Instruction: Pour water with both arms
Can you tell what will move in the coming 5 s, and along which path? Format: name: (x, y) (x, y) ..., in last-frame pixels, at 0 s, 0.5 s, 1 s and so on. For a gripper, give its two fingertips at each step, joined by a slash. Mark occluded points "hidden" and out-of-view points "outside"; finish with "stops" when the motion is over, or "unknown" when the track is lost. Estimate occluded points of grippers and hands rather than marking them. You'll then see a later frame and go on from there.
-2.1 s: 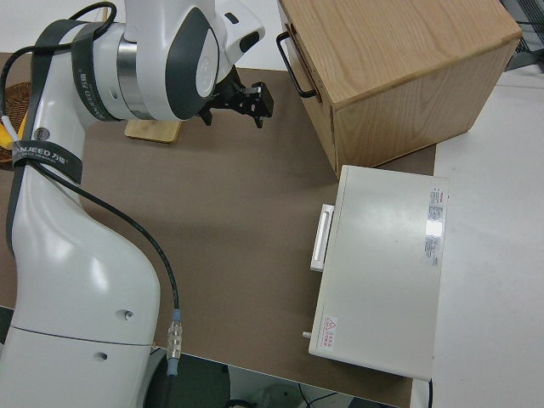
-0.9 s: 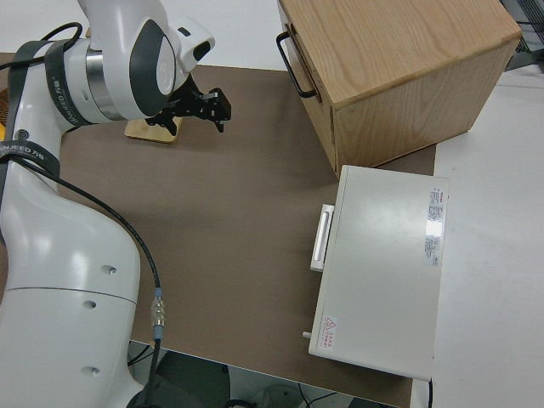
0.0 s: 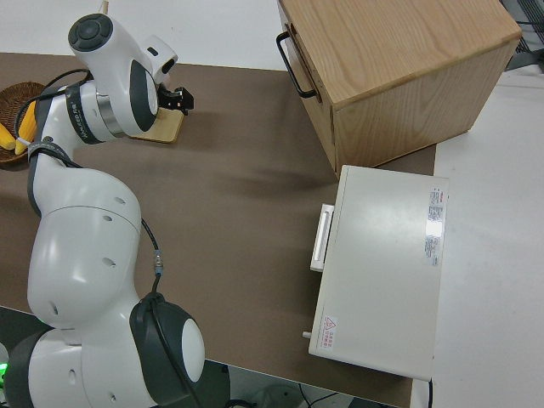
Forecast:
pink mug: hidden hidden hidden hidden hidden hidden hidden hidden (180, 135) (153, 142) (108, 155)
robot's right gripper: (185, 112)/(149, 114) (176, 91)/(141, 94) (177, 82)/(144, 87) (167, 81)/(156, 83) (164, 81)/(162, 82) (165, 79)/(162, 80) (178, 69)/(176, 70) (199, 70)/(196, 71) (206, 114)/(203, 114) (148, 156)/(146, 156) (80, 181)/(78, 180)

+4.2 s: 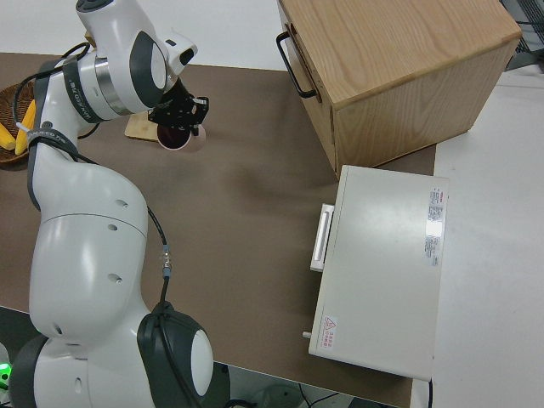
pink mug: (180, 135) (135, 147) (90, 159) (49, 171) (58, 175) (63, 177) stops
robot's left gripper: outside outside outside outside outside outside outside outside outside (1, 183)/outside (9, 190)/outside
robot's right gripper: (197, 131)/(194, 132) (118, 174)/(115, 174) (65, 178)/(64, 176) (58, 184)/(57, 183) (68, 187)/(65, 185) (75, 190)/(60, 178) (66, 170)/(39, 149) (109, 140)/(75, 122) (197, 120)/(156, 113) (245, 123)/(200, 115) (241, 121)/(196, 114)

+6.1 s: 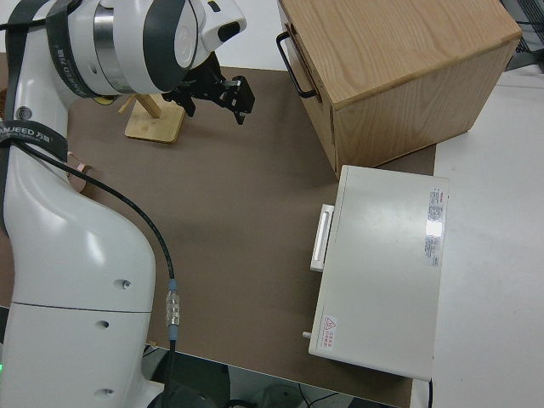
robot's left gripper: (19, 186)/(3, 182) (19, 190)/(3, 186) (19, 199)/(3, 193) (17, 201)/(0, 195) (14, 199)/outside (14, 199)/outside (13, 198)/outside (12, 198)/outside (13, 198)/outside (20, 192)/(3, 187) (21, 197)/(4, 192)

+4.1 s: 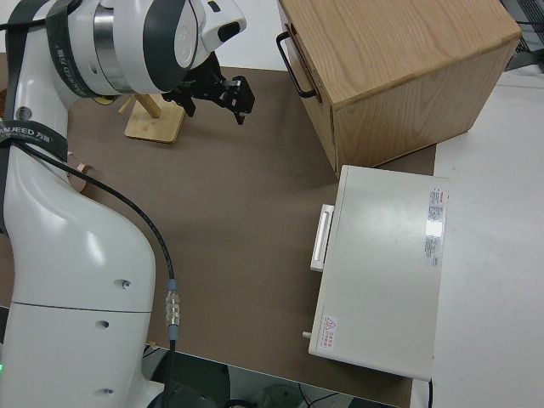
robot's left gripper: (12, 197)/outside (21, 194)/(3, 189) (21, 197)/(4, 192) (0, 175)/outside outside outside outside outside outside stops

